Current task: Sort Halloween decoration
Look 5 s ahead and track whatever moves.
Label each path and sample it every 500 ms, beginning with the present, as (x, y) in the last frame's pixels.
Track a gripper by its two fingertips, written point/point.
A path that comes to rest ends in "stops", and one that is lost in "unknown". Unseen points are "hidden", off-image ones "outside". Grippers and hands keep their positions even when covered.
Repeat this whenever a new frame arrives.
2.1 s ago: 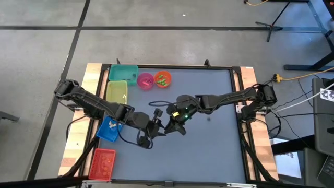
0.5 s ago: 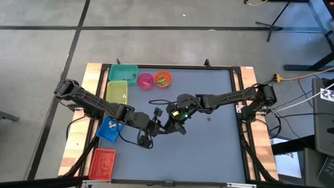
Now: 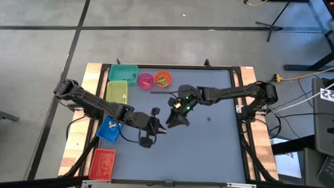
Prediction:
robot's left gripper: (167, 131)/(167, 133) (138, 127)/(138, 129) (116, 126)/(116, 127) (113, 124)/(114, 127) stops
robot's right gripper: (168, 128)/(166, 124) (174, 114)/(176, 109) (178, 112)/(180, 107) (179, 113)/(181, 107) (193, 112)/(195, 106) (206, 113)/(208, 107) (210, 120)/(212, 114) (208, 122)/(210, 116) (208, 121)/(209, 118) (208, 121)/(209, 119) (192, 125)/(192, 123)

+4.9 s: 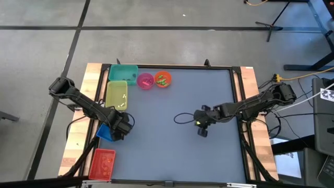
small dark decoration: hidden hidden hidden hidden (177, 125) (176, 121) (175, 118) stops
robot's left gripper: (114, 123)/(115, 127) (110, 125)/(111, 130) (118, 122)/(119, 127) (141, 121)/(143, 126) (162, 122)/(162, 128) (174, 118)/(174, 124) (176, 116)/(176, 122) (177, 114)/(177, 120) stops
robot's right gripper: (196, 124)/(196, 122) (187, 127)/(187, 125) (187, 127)/(187, 125) (181, 128)/(181, 125) (177, 126)/(177, 124) (175, 121)/(175, 120) (175, 119)/(175, 117) stops

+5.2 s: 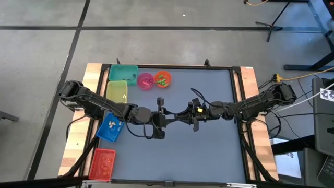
small dark decoration: (175, 116) (184, 130) (195, 136) (198, 138) (198, 138) hidden hidden hidden hidden hidden hidden
robot's left gripper: (178, 115)/(178, 118) (178, 115)/(178, 118) (178, 115)/(178, 119) (175, 117)/(176, 120) (175, 120)/(175, 123) (175, 120)/(175, 123) (175, 120)/(175, 123) (175, 120)/(175, 123) (175, 120)/(175, 123) (163, 115)/(163, 119) (145, 111)/(145, 115)
robot's right gripper: (175, 117)/(175, 116) (175, 119)/(174, 115) (176, 124)/(175, 119) (188, 134)/(187, 129) (199, 140)/(198, 133) (199, 141)/(199, 134) (199, 141)/(198, 134) (197, 139)/(197, 135) (197, 139)/(197, 136) (187, 138)/(187, 135) (166, 115)/(166, 112)

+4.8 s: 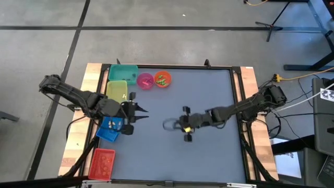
small dark decoration: hidden (156, 95) (147, 86) (139, 77) (133, 69) (133, 69) (133, 72) (133, 74) stops
robot's left gripper: (150, 113)/(150, 117) (140, 108)/(140, 111) (136, 102)/(137, 105) stops
robot's right gripper: (175, 128)/(175, 125) (156, 97)/(156, 94) (136, 75)/(136, 73) (131, 68)/(132, 66) (132, 68)/(133, 66) (133, 66)/(134, 64) (133, 73)/(134, 72) (133, 73)/(134, 71) (133, 73)/(135, 70) (133, 73)/(136, 68) (135, 61)/(137, 56)

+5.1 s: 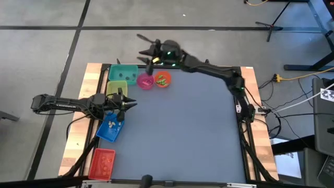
robot's right gripper: (138, 57)/(139, 53) (172, 47)/(173, 47) (196, 56)/(196, 56) (208, 74)/(208, 74) (218, 87)/(218, 87) (220, 92)/(220, 92) (213, 95)/(213, 95) (211, 96)/(211, 96) (211, 100)/(211, 100) (209, 104)/(209, 104) (210, 107)/(210, 107)

